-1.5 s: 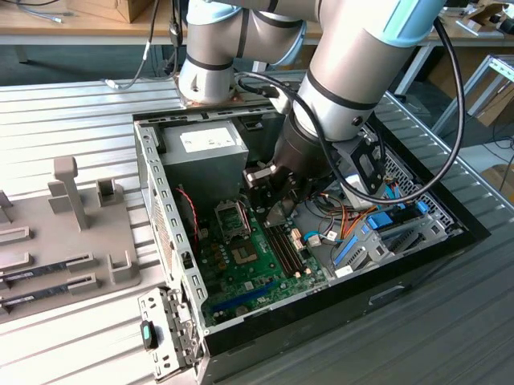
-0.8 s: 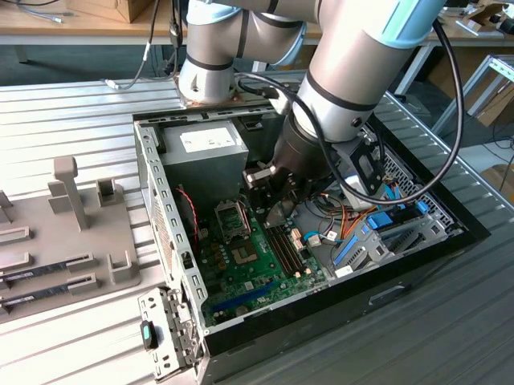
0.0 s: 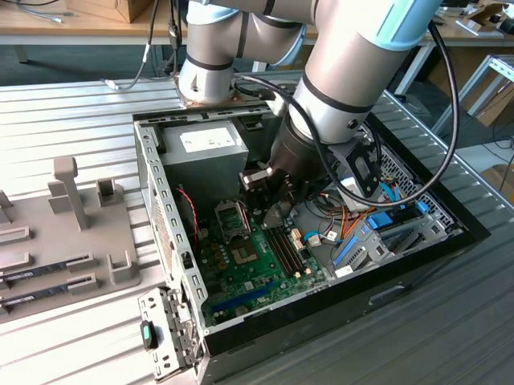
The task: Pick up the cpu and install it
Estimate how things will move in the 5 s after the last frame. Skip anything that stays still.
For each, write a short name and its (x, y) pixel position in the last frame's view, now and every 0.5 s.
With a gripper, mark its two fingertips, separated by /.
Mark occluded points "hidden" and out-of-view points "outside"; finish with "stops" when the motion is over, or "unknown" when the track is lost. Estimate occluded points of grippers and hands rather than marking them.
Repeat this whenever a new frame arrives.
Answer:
square CPU chip: (269, 221) (267, 221) (265, 222) (263, 222) (263, 223) (263, 226) stops
gripper: (280, 214)/(258, 219) (276, 216)/(253, 221) (275, 217)/(252, 221) (274, 217)/(252, 222) (274, 218)/(251, 222) (274, 220)/(252, 225) (274, 221)/(251, 226) stops

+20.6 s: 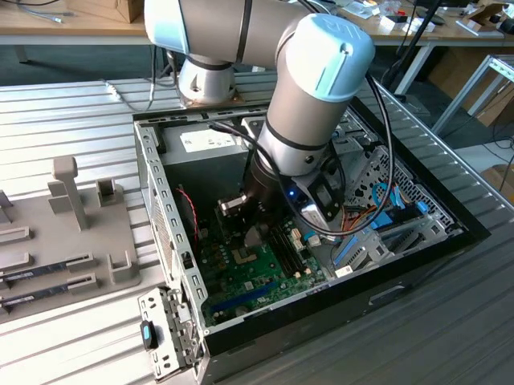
square CPU chip: (250, 239) (247, 242) (246, 245) (245, 248) (244, 249) stops
gripper: (261, 235)/(240, 240) (259, 238)/(238, 243) (257, 241)/(237, 246) (256, 243)/(236, 248) (256, 245)/(235, 250) (255, 247)/(234, 252) (255, 250)/(235, 255) stops

